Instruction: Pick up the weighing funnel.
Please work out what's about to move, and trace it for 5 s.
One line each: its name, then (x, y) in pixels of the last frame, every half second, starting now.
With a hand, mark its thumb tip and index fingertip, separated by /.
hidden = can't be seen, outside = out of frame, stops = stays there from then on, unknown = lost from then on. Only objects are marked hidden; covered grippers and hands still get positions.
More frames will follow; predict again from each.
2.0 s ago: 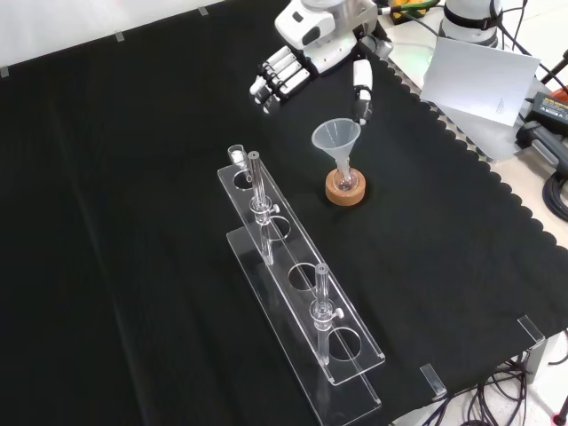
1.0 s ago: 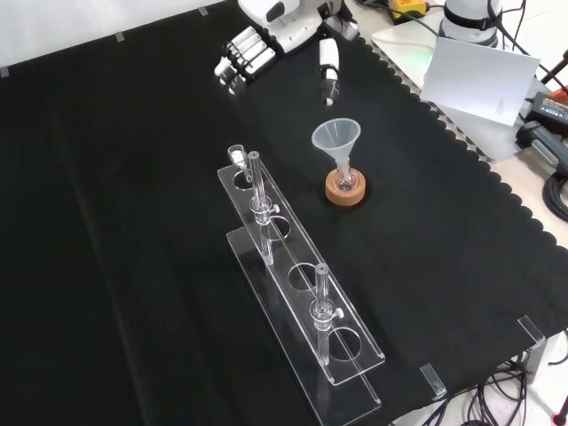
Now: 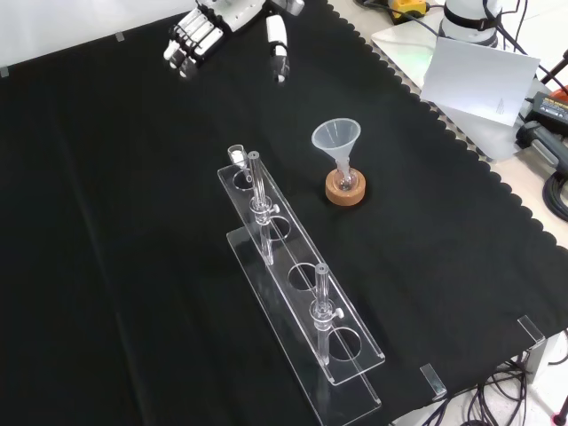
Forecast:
white five-fingered robot hand: (280, 82)/(185, 77) (273, 97)/(185, 95) (265, 112)/(186, 114) (269, 126)/(192, 131) (273, 141)/(200, 147) (280, 154)/(210, 159) (281, 161)/(215, 166) (277, 160)/(214, 165) (271, 158)/(217, 164) (267, 160)/(215, 166) (263, 163)/(213, 167)

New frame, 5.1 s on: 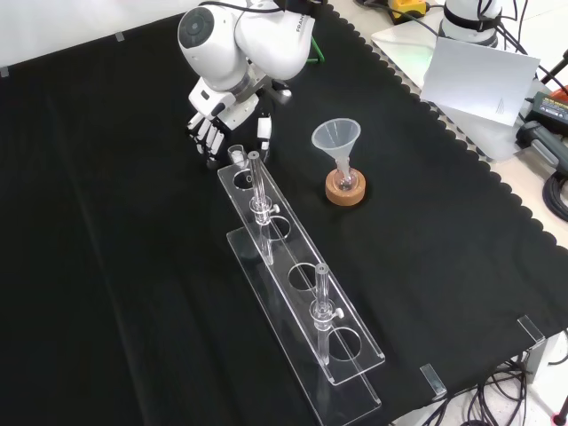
small glass weighing funnel: (239, 160) (239, 160) (239, 160) (239, 160) (239, 160) (239, 160) (240, 160) (242, 159) (242, 157) (240, 153) (237, 148)
white five-fingered robot hand: (263, 163)/(212, 168) (260, 163)/(217, 167) (257, 162)/(221, 166) (255, 162)/(223, 165) (253, 162)/(224, 165) (252, 163)/(225, 165) (253, 163)/(226, 164) (254, 163)/(228, 163) (254, 162)/(229, 161) (252, 159)/(227, 158) (249, 154)/(224, 152)

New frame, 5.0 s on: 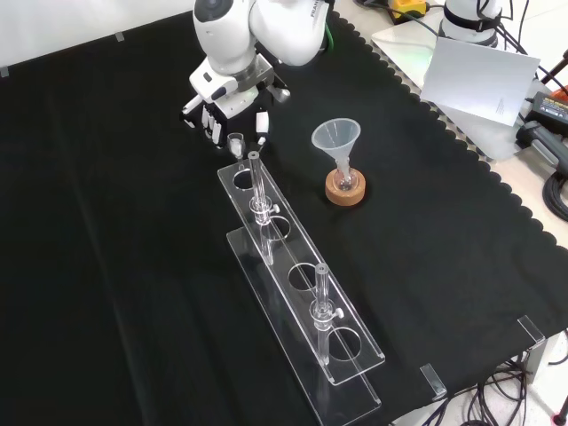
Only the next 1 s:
small glass weighing funnel: (237, 148) (233, 137) (229, 118)
white five-fingered robot hand: (249, 154)/(224, 152) (246, 143)/(220, 140) (242, 125)/(215, 120)

